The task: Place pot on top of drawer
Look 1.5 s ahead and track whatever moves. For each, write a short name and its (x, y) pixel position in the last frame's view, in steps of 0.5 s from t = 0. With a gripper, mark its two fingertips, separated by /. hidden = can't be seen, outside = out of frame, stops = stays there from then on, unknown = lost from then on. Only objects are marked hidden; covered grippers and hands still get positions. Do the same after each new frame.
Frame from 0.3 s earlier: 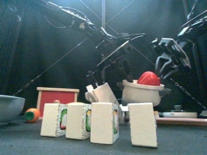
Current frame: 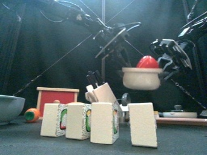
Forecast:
cream pot: (142, 78) (108, 58) (68, 58) (62, 74)
red toy pepper: (147, 67) (113, 48) (72, 49) (67, 66)
left gripper: (130, 72)/(125, 73) (99, 51)/(93, 53) (60, 51)/(55, 52) (54, 68)/(49, 70)
right gripper: (159, 80)/(163, 81) (159, 86)/(162, 88) (160, 87)/(163, 89) (162, 90)/(165, 92)

